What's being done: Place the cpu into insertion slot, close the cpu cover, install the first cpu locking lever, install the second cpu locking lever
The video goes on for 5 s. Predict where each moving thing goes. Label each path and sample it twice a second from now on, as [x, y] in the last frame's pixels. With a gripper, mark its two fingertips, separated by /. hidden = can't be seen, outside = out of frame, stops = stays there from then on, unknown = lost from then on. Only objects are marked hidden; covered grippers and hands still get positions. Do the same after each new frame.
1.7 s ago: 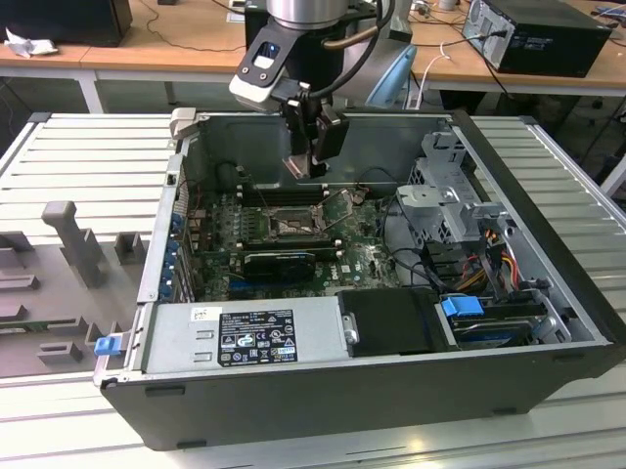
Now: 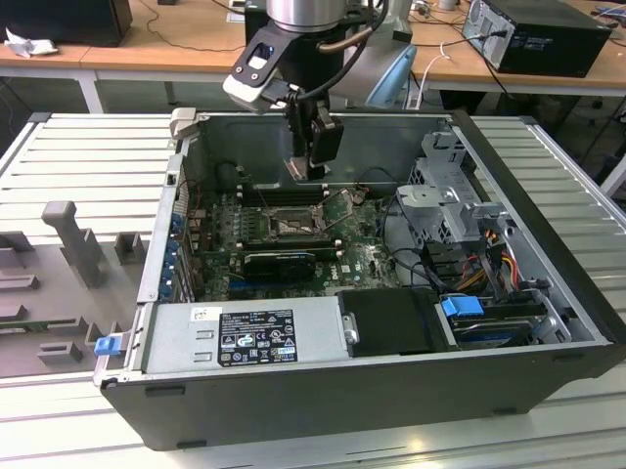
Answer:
square silver CPU: [306, 168] [307, 169] [307, 171] [307, 175] [307, 179] [307, 181] [307, 183] [306, 186] [306, 188] stops
gripper: [314, 181]/[303, 161] [313, 182]/[304, 162] [312, 184]/[306, 163] [312, 189]/[305, 168] [311, 192]/[305, 171] [311, 195]/[305, 174] [311, 197]/[305, 176] [311, 199]/[305, 178] [310, 201]/[304, 180] [310, 204]/[304, 183] [310, 207]/[304, 186]

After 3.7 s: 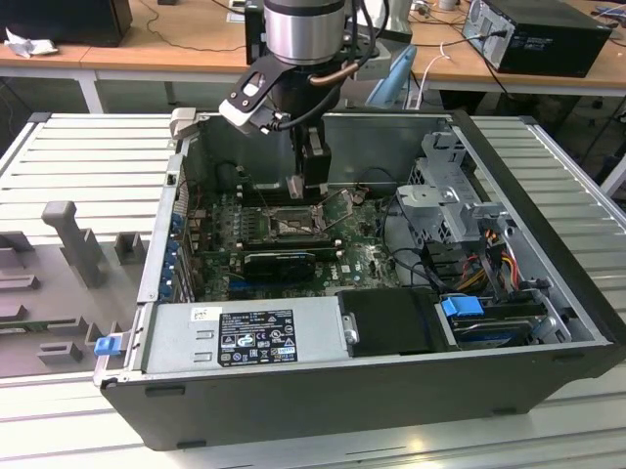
square silver CPU: [306, 187] [306, 189] [306, 191] [306, 193] [306, 195] [306, 198] [305, 201] [304, 204] [303, 207] [303, 210] [303, 212]
gripper: [310, 200]/[304, 179] [310, 202]/[304, 181] [310, 206]/[304, 185] [310, 208]/[304, 187] [310, 209]/[304, 188] [309, 211]/[304, 190] [308, 217]/[303, 196] [306, 221]/[303, 200] [305, 221]/[302, 200] [305, 224]/[301, 203] [304, 226]/[301, 205]

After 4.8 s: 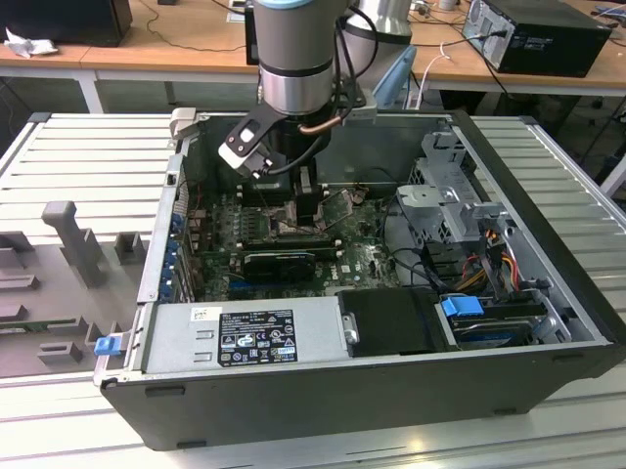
gripper: [305, 226]/[301, 205] [304, 226]/[301, 205] [304, 226]/[300, 205] [304, 227]/[300, 206] [304, 228]/[300, 207] [303, 228]/[300, 207] [302, 224]/[299, 204] [298, 228]/[296, 208] [295, 229]/[293, 209] stops

